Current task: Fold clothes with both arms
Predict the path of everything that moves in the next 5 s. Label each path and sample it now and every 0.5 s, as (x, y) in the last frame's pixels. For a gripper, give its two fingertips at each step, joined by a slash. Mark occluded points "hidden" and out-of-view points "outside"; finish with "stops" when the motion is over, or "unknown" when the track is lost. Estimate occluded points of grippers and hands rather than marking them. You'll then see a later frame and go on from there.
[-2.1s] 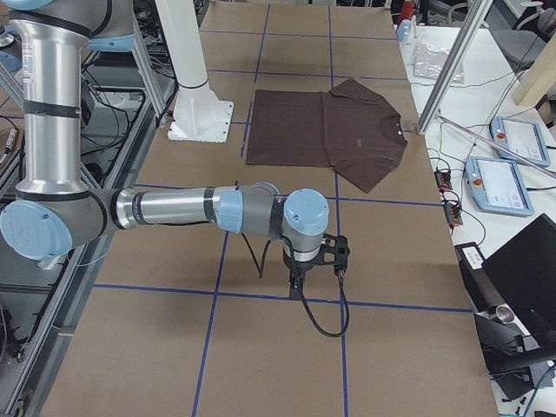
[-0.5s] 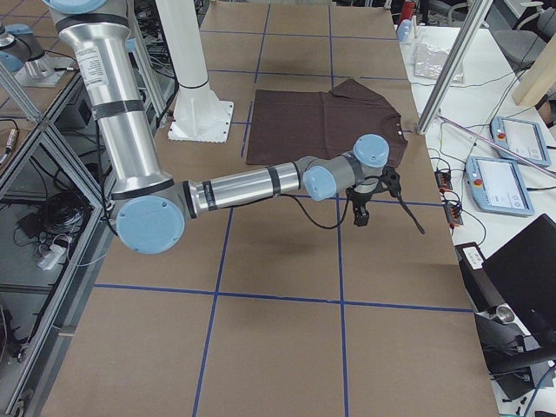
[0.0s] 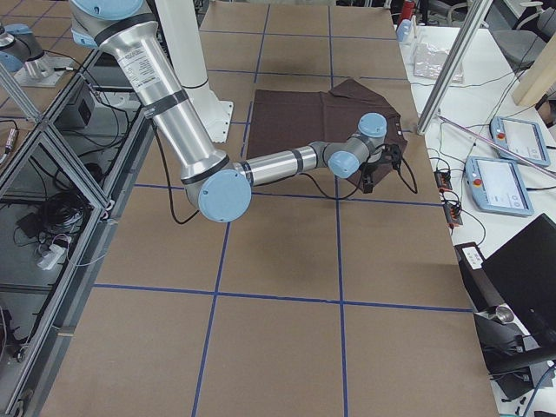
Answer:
robot's left gripper: outside/(337, 5) outside/(338, 5) outside/(338, 5) outside/(338, 5) outside/(338, 5) outside/(339, 5) outside/(341, 5) outside/(343, 6) outside/(343, 6) (357, 13)/(353, 21) (356, 43)/(356, 51)
robot's right gripper: (363, 172)/(366, 192) (362, 174)/(363, 192) (364, 175)/(365, 192) (364, 177)/(365, 194) (363, 182)/(364, 193) (365, 182)/(366, 185) (370, 166)/(370, 167) (365, 135)/(365, 135) (358, 128)/(359, 130) (355, 122)/(359, 135) (356, 133)/(359, 149)

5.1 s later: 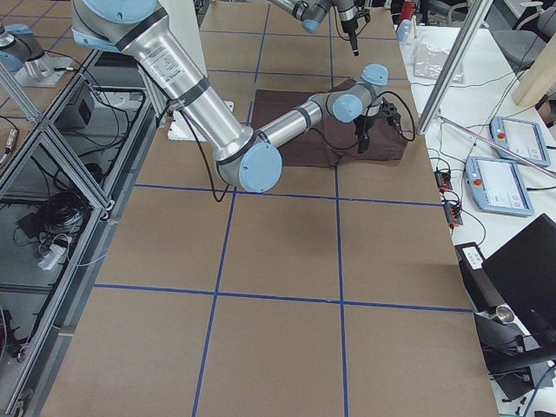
robot's left gripper: (355, 47)/(356, 55) (348, 64)/(351, 73) (349, 72)/(353, 81) (349, 74)/(352, 83) (349, 75)/(352, 84) (350, 78)/(352, 82) (353, 80)/(353, 80) (361, 82)/(361, 82) (360, 99)/(360, 99) (356, 97)/(360, 104) (341, 81)/(344, 90)
robot's right gripper: (357, 135)/(359, 151) (360, 145)/(363, 163) (360, 147)/(363, 166) (360, 148)/(362, 167) (360, 148)/(362, 166) (360, 148)/(362, 166) (359, 149)/(362, 167) (358, 150)/(361, 169) (356, 155)/(359, 174) (354, 156)/(357, 175) (327, 162)/(326, 181)

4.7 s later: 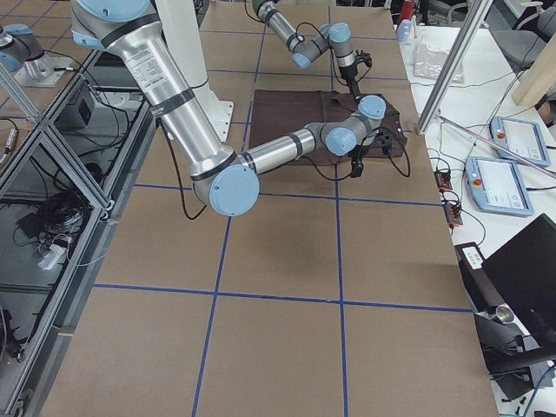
robot's left gripper: (352, 94)/(356, 102) (337, 75)/(339, 84) (330, 65)/(330, 73) (329, 64)/(330, 71) (329, 63)/(330, 71) (329, 63)/(330, 70) (329, 63)/(330, 70) (328, 63)/(329, 71) (299, 69)/(302, 76) (263, 81)/(268, 90) (253, 86)/(259, 95)
robot's right gripper: (349, 157)/(352, 177) (314, 161)/(312, 180) (279, 154)/(275, 171) (261, 152)/(257, 168) (252, 154)/(249, 169) (250, 157)/(248, 168) (250, 159)/(249, 164) (251, 159)/(251, 159) (258, 152)/(258, 152) (261, 145)/(261, 145) (262, 143)/(262, 144)

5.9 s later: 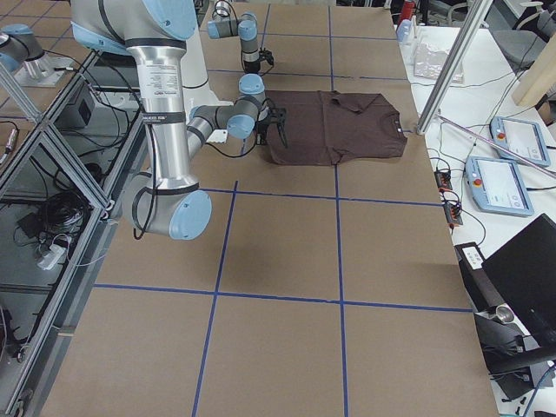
dark brown T-shirt: (328, 127) (328, 127) (328, 126) (325, 126) (316, 125) (307, 124) (308, 124) (319, 124) (330, 124) (334, 125) (338, 126)
robot's left gripper: (253, 87)/(258, 95) (253, 88)/(258, 96) (254, 92)/(256, 95) (253, 90)/(253, 90) (251, 83)/(251, 83) (243, 70)/(243, 70) (245, 66)/(245, 66) (284, 60)/(284, 60) (320, 65)/(320, 65) (342, 76)/(343, 76) (351, 79)/(351, 79)
robot's right gripper: (264, 144)/(264, 144) (264, 144)/(264, 144) (265, 144)/(265, 145) (265, 144)/(264, 144) (256, 142)/(256, 142) (233, 136)/(232, 137) (244, 133)/(244, 134) (292, 133)/(292, 134) (335, 139)/(335, 140) (360, 138)/(360, 138) (369, 141)/(369, 141)

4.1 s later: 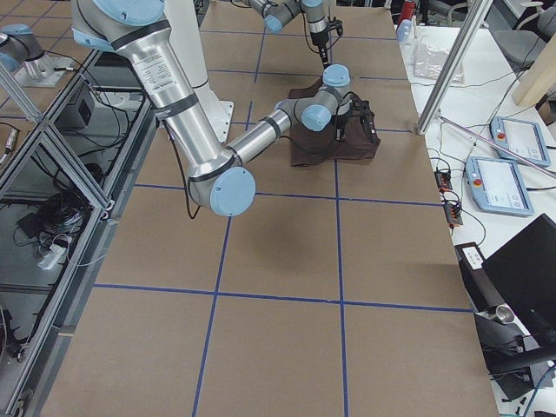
dark brown T-shirt: (332, 124) (335, 125) (338, 126) (339, 126) (339, 127) (339, 128) (339, 128) (339, 128) (339, 128) (336, 129) (325, 135)
robot's left gripper: (326, 68)/(326, 68) (346, 77)/(346, 77) (352, 79)/(352, 80) (353, 79)/(353, 79) (354, 79)/(354, 80) (355, 74)/(358, 81) (355, 71)/(359, 80) stops
robot's right gripper: (341, 140)/(341, 140) (363, 138)/(363, 138) (370, 142)/(370, 142) (375, 144)/(375, 145) (375, 140)/(375, 140) (368, 136)/(367, 147) (333, 140)/(330, 158) (317, 148)/(314, 166) (311, 152)/(309, 169) (307, 157)/(305, 168) (303, 160)/(303, 161)

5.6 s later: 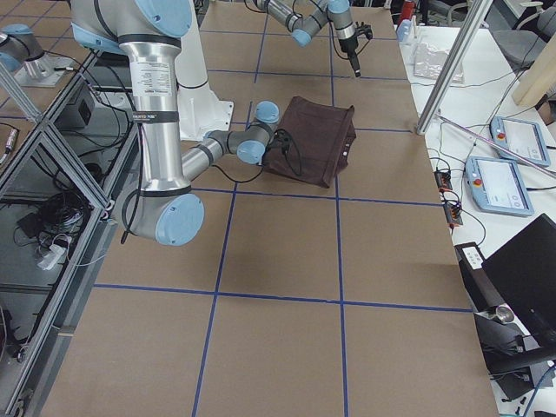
dark brown T-shirt: (311, 142) (291, 146) (272, 150) (272, 150) (272, 150) (272, 150) (272, 149) (280, 143) (297, 135) (314, 132) (323, 130)
robot's left gripper: (354, 68)/(358, 77) (353, 69)/(356, 78) (327, 80)/(330, 88) (288, 98)/(294, 105) (279, 104)/(285, 110) (280, 106)/(283, 109) (281, 106)/(281, 106) (293, 100)/(293, 100) (333, 97)/(333, 97) (362, 99)/(362, 100) (368, 97)/(373, 101)
robot's right gripper: (259, 162)/(259, 162) (209, 148)/(208, 149) (231, 126)/(227, 143) (270, 119)/(264, 139) (277, 116)/(271, 137) (278, 116)/(272, 136) (279, 118)/(273, 139) (279, 120)/(273, 140) (280, 122)/(274, 142) stops

